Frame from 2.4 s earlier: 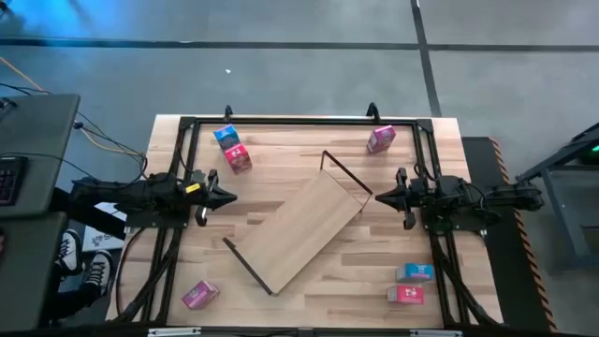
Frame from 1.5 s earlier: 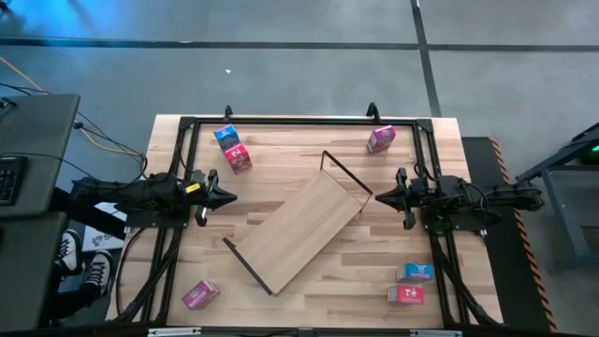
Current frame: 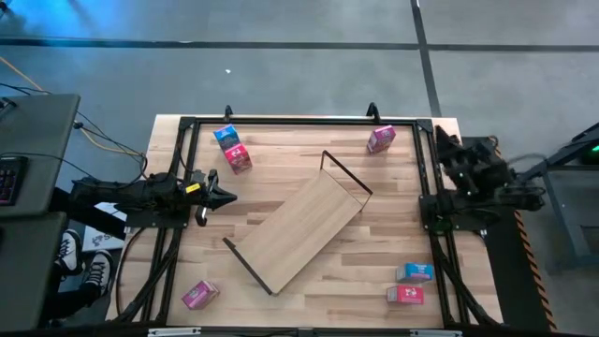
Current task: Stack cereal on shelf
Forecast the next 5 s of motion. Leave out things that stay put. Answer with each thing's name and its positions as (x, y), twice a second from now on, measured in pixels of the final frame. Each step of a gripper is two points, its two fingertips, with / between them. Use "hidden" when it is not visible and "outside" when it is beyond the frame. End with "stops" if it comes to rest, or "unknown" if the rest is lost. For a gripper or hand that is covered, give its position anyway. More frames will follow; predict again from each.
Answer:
robot's right gripper: (431, 127)/(431, 127) (417, 120)/(427, 117) (387, 115)/(403, 118) (382, 121)/(395, 129) (380, 125)/(391, 135) (379, 125)/(390, 136) (379, 126)/(390, 136) (380, 125)/(389, 137) (375, 127)/(384, 139) stops

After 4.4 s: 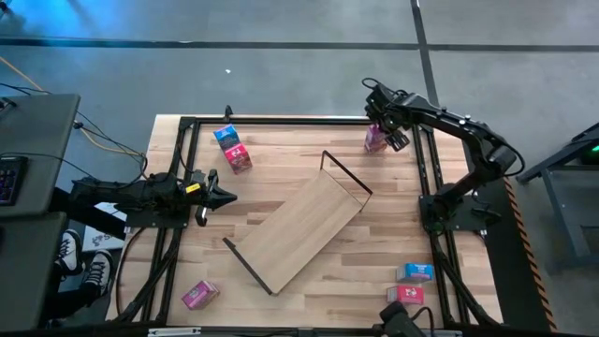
purple cereal box: (377, 138) (377, 139) (377, 139) (378, 140) (383, 130) (380, 121) (355, 174) (343, 202) stops
robot's right gripper: (375, 126)/(384, 138) (374, 125)/(383, 137) (376, 127)/(385, 139) (377, 129)/(387, 139) (386, 133)/(392, 136) (382, 101)/(385, 99) (364, 192)/(362, 185) (340, 207)/(337, 202) (337, 211)/(333, 206) (342, 211)/(334, 202) (346, 212)/(337, 199)

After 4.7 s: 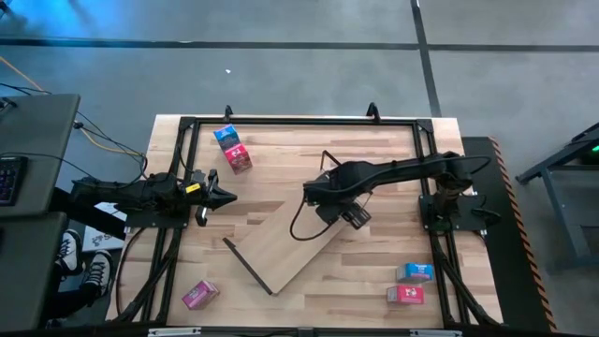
robot's left gripper: (237, 199)/(236, 199) (237, 199)/(236, 199) (237, 199)/(236, 199) (237, 199)/(236, 199) (235, 195)/(235, 195) (219, 163)/(218, 165) (223, 141)/(223, 156) (233, 171)/(238, 184) (203, 213)/(214, 226) (185, 279)/(197, 296) (184, 289)/(199, 304)
robot's right gripper: (344, 212)/(334, 201) (346, 216)/(337, 202) (371, 206)/(369, 188) (366, 197)/(364, 180) (367, 175)/(367, 160) (369, 161)/(371, 150) (369, 161)/(371, 150) (367, 167)/(369, 156) (364, 182)/(364, 169) (363, 186)/(364, 173) (363, 187)/(364, 175)

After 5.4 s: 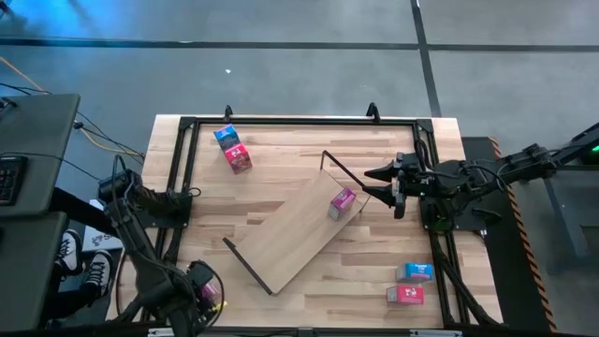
purple cereal box: (202, 295) (205, 295) (205, 296) (203, 293) (201, 285) (203, 262) (207, 247) (211, 245) (214, 242) (220, 237) (220, 237)
robot's left gripper: (188, 290)/(202, 304) (189, 285)/(203, 299) (184, 280)/(197, 296) (196, 297)/(196, 298) (195, 298)/(195, 298) (202, 258)/(202, 259) (190, 258)/(190, 258) (194, 268)/(194, 268) (194, 238)/(194, 238) (197, 231)/(197, 231) (204, 214)/(204, 214)

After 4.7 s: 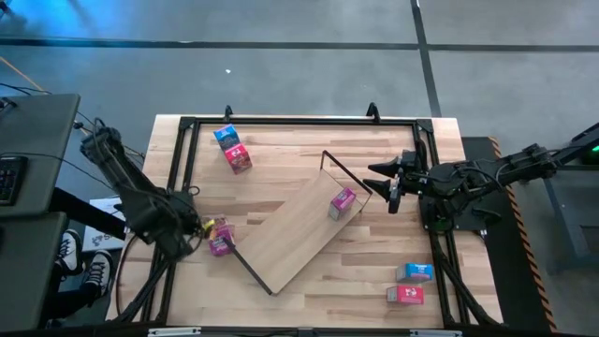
purple cereal box: (220, 237) (220, 237) (220, 237) (220, 237) (223, 235) (246, 203) (252, 193) (252, 193) (252, 198) (253, 204) (258, 200)
robot's left gripper: (195, 221)/(195, 221) (207, 211)/(207, 211) (219, 222)/(219, 222) (217, 234)/(217, 234) (222, 225)/(222, 225) (251, 186)/(251, 186) (246, 170)/(246, 170) (234, 176)/(234, 176) (240, 187)/(240, 187) (238, 199)/(238, 199) (247, 190)/(247, 190)
robot's right gripper: (363, 180)/(367, 168) (363, 184)/(366, 171) (363, 186)/(367, 174) (363, 186)/(367, 173) (363, 186)/(367, 174) (363, 180)/(368, 169) (336, 174)/(340, 163) (281, 194)/(281, 192) (285, 206)/(285, 206) (299, 206)/(299, 206) (283, 194)/(283, 194)

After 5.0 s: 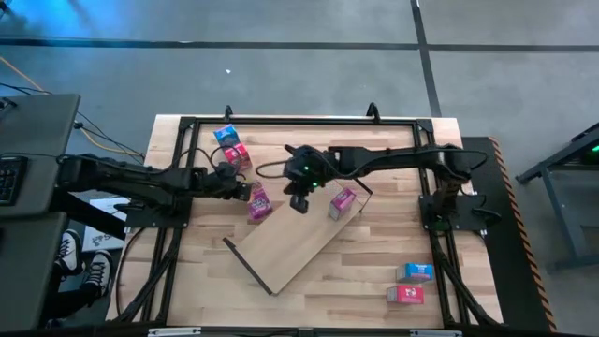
robot's left gripper: (247, 190)/(247, 190) (246, 185)/(246, 185) (245, 181)/(245, 181) (248, 180)/(248, 180) (248, 183)/(248, 183) (245, 192)/(245, 192) (242, 180)/(242, 180) (241, 178)/(241, 178) (244, 188)/(244, 188) stops
robot's right gripper: (283, 194)/(283, 194) (271, 207)/(271, 207) (264, 208)/(264, 208) (265, 210)/(265, 210) (266, 207)/(266, 207) (259, 200)/(259, 200) (262, 208)/(262, 208) (262, 212)/(262, 212) (267, 215)/(267, 215) (269, 210)/(269, 210) (268, 199)/(268, 199)

